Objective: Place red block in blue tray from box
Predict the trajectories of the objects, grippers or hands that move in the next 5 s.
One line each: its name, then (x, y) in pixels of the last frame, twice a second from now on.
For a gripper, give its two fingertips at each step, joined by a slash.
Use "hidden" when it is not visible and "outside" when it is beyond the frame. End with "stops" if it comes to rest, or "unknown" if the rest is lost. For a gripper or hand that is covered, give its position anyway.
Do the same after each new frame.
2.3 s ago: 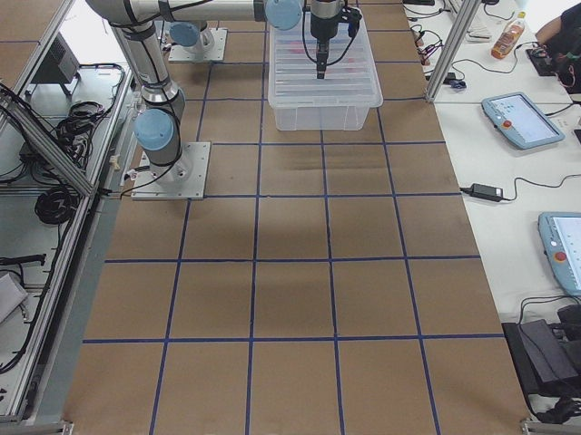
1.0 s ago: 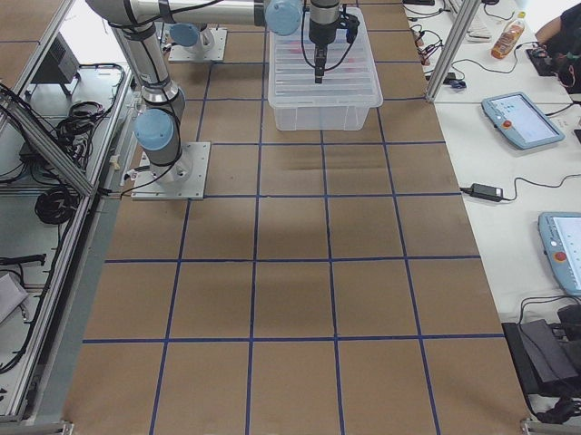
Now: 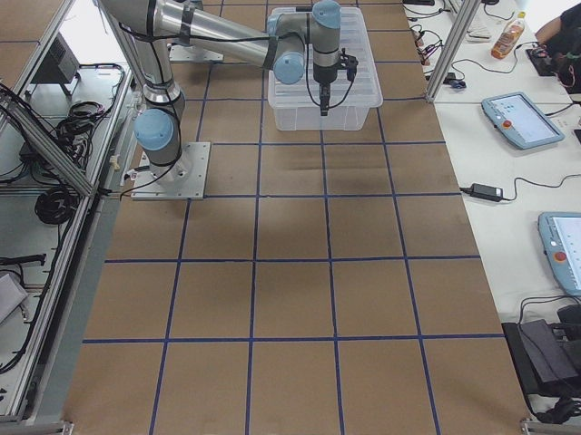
clear plastic box lid: (322, 54) (323, 65) (324, 75) (324, 84) (324, 89) (324, 93) stops
robot's left gripper: outside outside outside outside outside (310, 2)/(312, 13) (317, 19)/(318, 30) (317, 29)/(317, 40) (315, 39)/(316, 50) (314, 43)/(316, 55) (316, 47)/(317, 56)
robot's right gripper: (324, 97)/(324, 114) (323, 107)/(324, 123) (325, 124)/(326, 138) (326, 139)/(326, 154) (324, 148)/(323, 163) (324, 149)/(323, 164) (333, 116)/(333, 133) (325, 72)/(327, 90) (320, 64)/(320, 83) stops

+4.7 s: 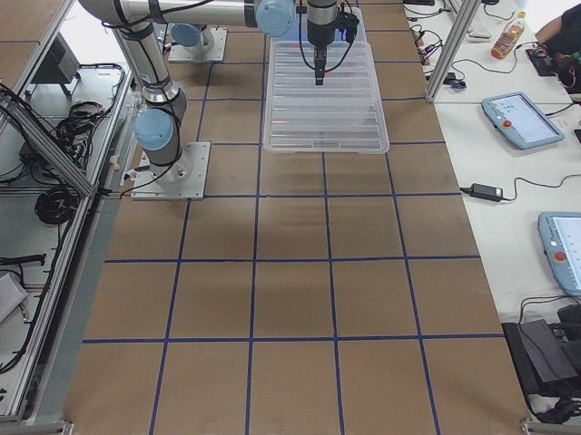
robot's left gripper: (315, 44)/(317, 56) (316, 49)/(317, 55) (320, 44)/(320, 49) (325, 17)/(326, 21) outside outside (310, 9)/(309, 13) outside/(312, 4) outside outside outside
robot's right gripper: (320, 65)/(320, 84) (320, 66)/(319, 84) (319, 66)/(319, 85) (319, 66)/(319, 85) (320, 66)/(319, 85) (320, 66)/(320, 85) (321, 66)/(321, 85) (326, 81)/(325, 101) (322, 124)/(321, 145) (316, 152)/(317, 175) (317, 160)/(318, 182)

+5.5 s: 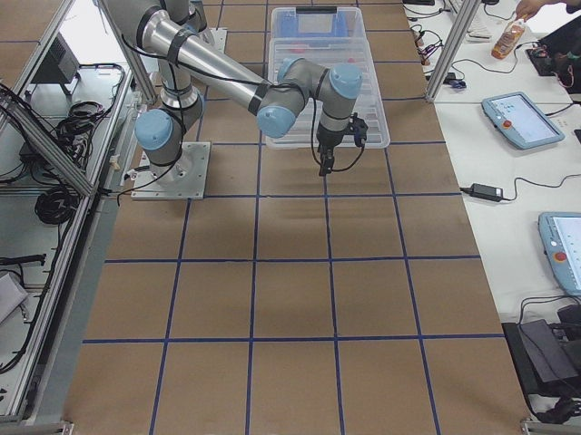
clear plastic box lid: (324, 90) (324, 77) (323, 65) (323, 64) (323, 64) (323, 61) (322, 58) stops
robot's right gripper: (321, 153)/(322, 175) (324, 134)/(326, 156) (324, 118)/(326, 138) (322, 117)/(324, 136) (323, 121)/(326, 140) (321, 119)/(324, 138) (321, 108)/(325, 127) (322, 105)/(326, 123) (326, 91)/(330, 110) (322, 68)/(324, 86) (322, 66)/(323, 84)

